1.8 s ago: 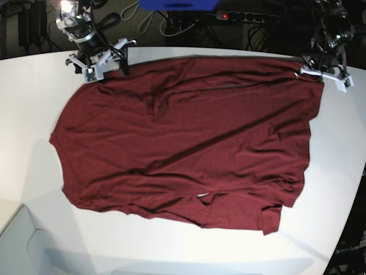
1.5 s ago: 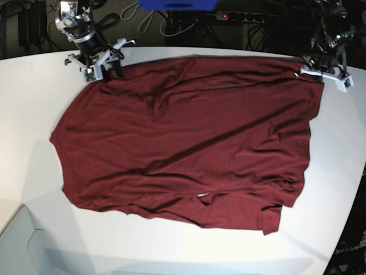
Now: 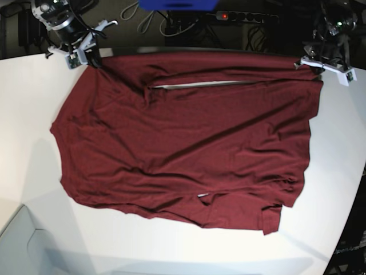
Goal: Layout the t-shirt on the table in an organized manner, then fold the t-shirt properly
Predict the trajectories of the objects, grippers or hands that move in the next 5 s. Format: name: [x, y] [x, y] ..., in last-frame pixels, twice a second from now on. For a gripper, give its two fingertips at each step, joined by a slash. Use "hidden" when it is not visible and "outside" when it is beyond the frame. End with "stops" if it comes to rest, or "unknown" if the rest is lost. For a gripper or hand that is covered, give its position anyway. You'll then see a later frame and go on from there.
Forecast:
dark red long-sleeved t-shirt: [187, 137] [187, 138] [186, 139] [188, 147] [191, 149] stops
robot's left gripper: [315, 73]/[315, 74] [311, 64]/[310, 65] [327, 78]/[326, 79] [330, 90]/[329, 90] [332, 94]/[331, 95] [337, 105]/[336, 105] [331, 112]/[331, 113] [329, 112]/[328, 113] [328, 113]/[319, 120] [329, 95]/[315, 104] [326, 92]/[312, 101]
robot's right gripper: [101, 66]/[99, 66] [100, 66]/[99, 66] [100, 71]/[99, 72] [100, 94]/[99, 95] [117, 113]/[115, 113] [119, 128]/[118, 129] [121, 139]/[119, 139] [123, 140]/[122, 140] [123, 143]/[121, 143] [122, 137]/[121, 137] [122, 133]/[121, 134]

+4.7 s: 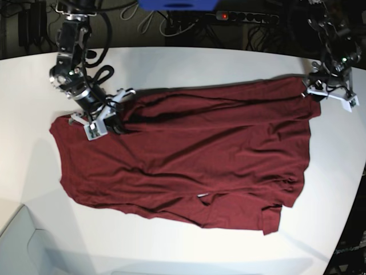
robot's left gripper: [327, 90]/[313, 99] [325, 101]/[312, 110] [316, 105]/[315, 106] [320, 109]/[319, 110] [330, 87]/[330, 87] [332, 99]/[331, 100] [329, 90]/[328, 90] [331, 97]/[331, 97] [324, 100]/[324, 100] [319, 110]/[319, 110] [321, 102]/[313, 113]

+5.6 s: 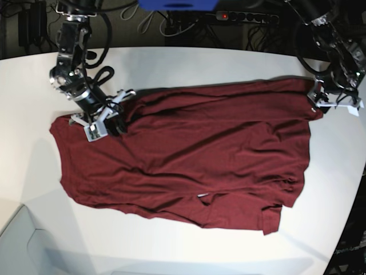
dark red long-sleeved t-shirt: [192, 151] [192, 151] [192, 151] [192, 151] [192, 151] [192, 150] [192, 147] [192, 143] [192, 140] [194, 134] [194, 135]
robot's left gripper: [324, 93]/[313, 107] [325, 92]/[314, 106] [316, 100]/[309, 106] [314, 101]/[311, 103] [312, 98]/[311, 99] [315, 97]/[314, 98] [318, 98]/[317, 99] [319, 101]/[318, 102] [330, 103]/[328, 104] [332, 97]/[331, 98] [338, 107]/[337, 108]
robot's right gripper: [125, 133]/[119, 136] [125, 133]/[118, 136] [122, 126]/[114, 130] [139, 105]/[117, 118] [154, 106]/[133, 119] [153, 99]/[135, 110] [141, 93]/[140, 94] [141, 86]/[139, 87] [141, 84]/[139, 85] [153, 68]/[152, 69] [157, 74]/[155, 76]

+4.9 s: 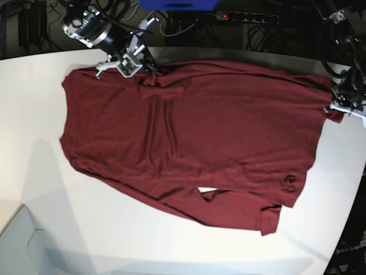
dark red long-sleeved t-shirt: [194, 133] [193, 142] [190, 147] [188, 150] stops
robot's left gripper: [338, 105]/[337, 106] [334, 111]/[333, 112] [326, 130]/[324, 131] [321, 149]/[319, 150] [317, 152]/[316, 153] [317, 153]/[302, 163] [338, 136]/[323, 148] [317, 121]/[317, 121] [313, 130]/[313, 130] [305, 158]/[305, 158] [323, 150]/[319, 154]
robot's right gripper: [157, 69]/[155, 70] [156, 87]/[154, 88] [155, 105]/[153, 106] [152, 118]/[151, 119] [150, 121]/[148, 123] [153, 124]/[144, 131] [134, 131]/[124, 137] [135, 125]/[125, 131] [135, 124]/[124, 131] [135, 124]/[124, 131] [135, 120]/[120, 130]

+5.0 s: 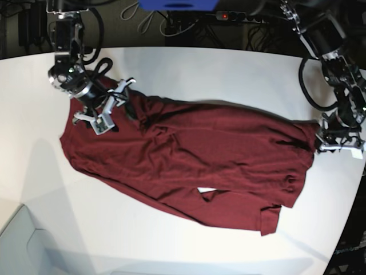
dark red long-sleeved t-shirt: [186, 152] [186, 152] [186, 152] [189, 152] [191, 152] [191, 152] [192, 151] stops
robot's left gripper: [323, 150]/[319, 154] [328, 131]/[319, 143] [311, 140]/[308, 143] [326, 151]/[325, 152] [327, 153]/[326, 154] [330, 154]/[329, 155] [334, 154]/[333, 155] [334, 154]/[333, 155] stops
robot's right gripper: [135, 120]/[120, 130] [131, 117]/[110, 129] [127, 105]/[104, 117] [128, 88]/[106, 99] [127, 82]/[110, 91] [120, 85]/[114, 88] [110, 99]/[105, 102] [104, 105]/[99, 108] [96, 112]/[91, 115] [100, 98]/[79, 108] [105, 83]/[83, 92]

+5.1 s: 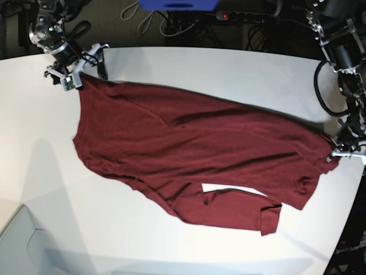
dark red long-sleeved t-shirt: [194, 150] [194, 150] [192, 147] [193, 135] [194, 127] [192, 125] stops
robot's left gripper: [337, 154]/[336, 155] [337, 150]/[336, 151] [332, 141]/[331, 142] [335, 110]/[334, 111] [334, 97]/[333, 98] [332, 93]/[331, 94] [337, 90]/[328, 98] [348, 99]/[340, 108] [362, 144]/[355, 154] [324, 183]/[313, 191] [307, 181]/[295, 185]
robot's right gripper: [105, 81]/[84, 89] [96, 87]/[81, 93] [79, 81]/[76, 82] [58, 81]/[55, 82] [59, 71]/[57, 72] [59, 71]/[57, 72] [63, 70]/[50, 75] [58, 70]/[44, 75] [32, 93]/[18, 94] [31, 112]/[16, 112] [30, 116]/[15, 116]

